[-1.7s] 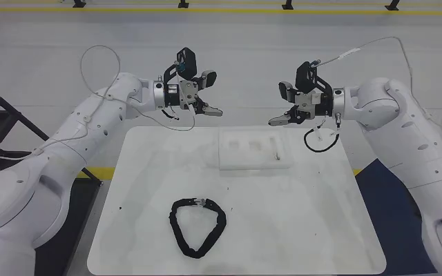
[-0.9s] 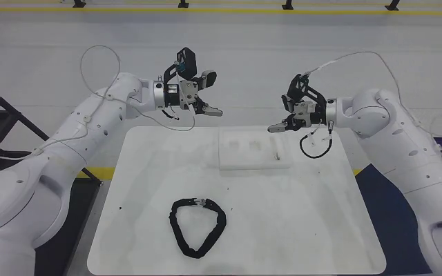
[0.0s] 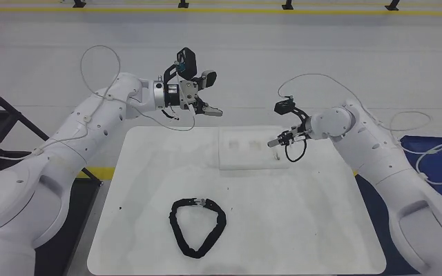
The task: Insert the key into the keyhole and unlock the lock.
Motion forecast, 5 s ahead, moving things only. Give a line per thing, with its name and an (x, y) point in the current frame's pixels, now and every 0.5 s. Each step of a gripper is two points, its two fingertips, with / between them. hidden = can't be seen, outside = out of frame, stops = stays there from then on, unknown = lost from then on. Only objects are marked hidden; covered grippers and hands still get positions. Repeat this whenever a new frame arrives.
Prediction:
small silver key: (278, 156) (278, 156) (278, 156) (278, 156) (278, 156) hidden hidden hidden (266, 146) (257, 151) (256, 155)
robot's right gripper: (267, 145)/(292, 134) (261, 150)/(288, 150) (257, 156)/(288, 155) (257, 156)/(288, 154) (258, 160)/(287, 155) (269, 157)/(282, 155) (277, 157)/(280, 157) (277, 153)/(277, 153) (271, 145)/(271, 144) (256, 148)/(257, 148) (254, 152)/(254, 152)

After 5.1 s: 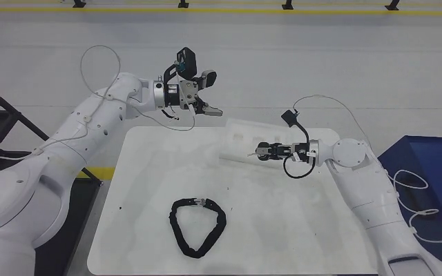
robot's left gripper: (215, 75)/(222, 115) (215, 75)/(222, 115) (215, 98)/(218, 139) (211, 130)/(211, 167) (204, 152)/(201, 188) (204, 154)/(200, 190) (201, 169)/(194, 206) (200, 185)/(189, 223) (199, 186)/(190, 223) (202, 196)/(199, 211) (205, 200)/(204, 201)

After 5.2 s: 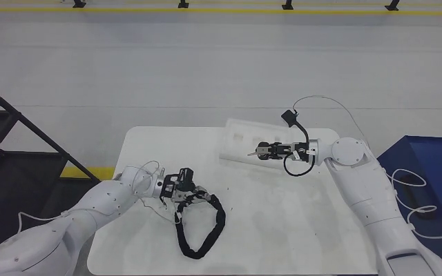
small silver key: (256, 153) (259, 152) (262, 159) (262, 157) (263, 158) (264, 158) (261, 159) stops
black chain lock: (200, 224) (209, 204) (223, 190) (235, 184) (237, 180) (241, 174) (246, 176) stops
robot's left gripper: (207, 195)/(207, 197) (211, 176)/(211, 177) (225, 170)/(225, 172) (241, 161)/(241, 163) (241, 161)/(241, 163) (246, 156)/(246, 158) (252, 157)/(252, 159) stops
robot's right gripper: (255, 150)/(255, 150) (258, 148)/(258, 148) (261, 156)/(261, 156) (261, 153)/(262, 153) (261, 153)/(262, 153) (264, 156)/(265, 156) (260, 155)/(261, 155) (259, 154)/(259, 154) stops

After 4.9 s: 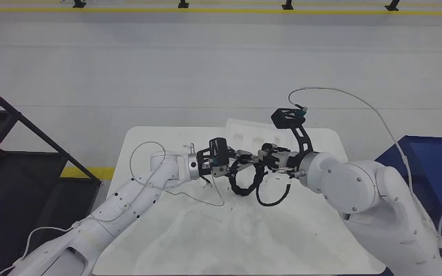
black chain lock: (247, 176) (246, 176) (243, 177) (232, 175) (233, 176) (233, 177) (233, 178) (233, 179) (233, 180) (234, 179) (235, 177)
robot's left gripper: (253, 157)/(253, 159) (253, 156)/(254, 158) (250, 159)/(251, 161) (242, 156)/(242, 158) (245, 158)/(245, 160) (243, 162)/(243, 164) (245, 163)/(245, 164) (247, 164)/(247, 166) (247, 164)/(247, 166) (246, 163)/(246, 165) (244, 161)/(244, 163)
robot's right gripper: (258, 152)/(259, 152) (254, 153)/(255, 153) (241, 155)/(275, 146) (252, 184)/(282, 152) (252, 188)/(279, 155) (262, 189)/(276, 142) (263, 186)/(269, 138) (261, 166)/(263, 153) (256, 161)/(256, 160) (257, 159)/(258, 159) (257, 162)/(266, 147)

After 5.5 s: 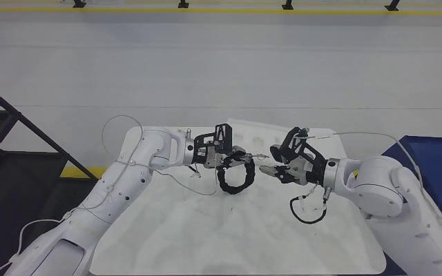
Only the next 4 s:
small silver key: (259, 157) (262, 152) (260, 148) (246, 152) (239, 178) (237, 197) stops
black chain lock: (236, 175) (242, 175) (246, 173) (246, 178) (245, 193) stops
robot's left gripper: (245, 156)/(246, 158) (249, 153)/(249, 155) (250, 151)/(250, 153) (234, 154)/(234, 156) (227, 172)/(227, 174) (229, 154)/(227, 190) (224, 122)/(222, 164) (210, 86)/(214, 128) (209, 86)/(213, 127)
robot's right gripper: (259, 171)/(270, 151) (251, 176)/(262, 156) (254, 165)/(255, 164) (267, 175)/(268, 174) (263, 191)/(272, 172) (261, 196)/(275, 160) (258, 170)/(268, 129) (264, 139)/(270, 97) (264, 136)/(269, 94)

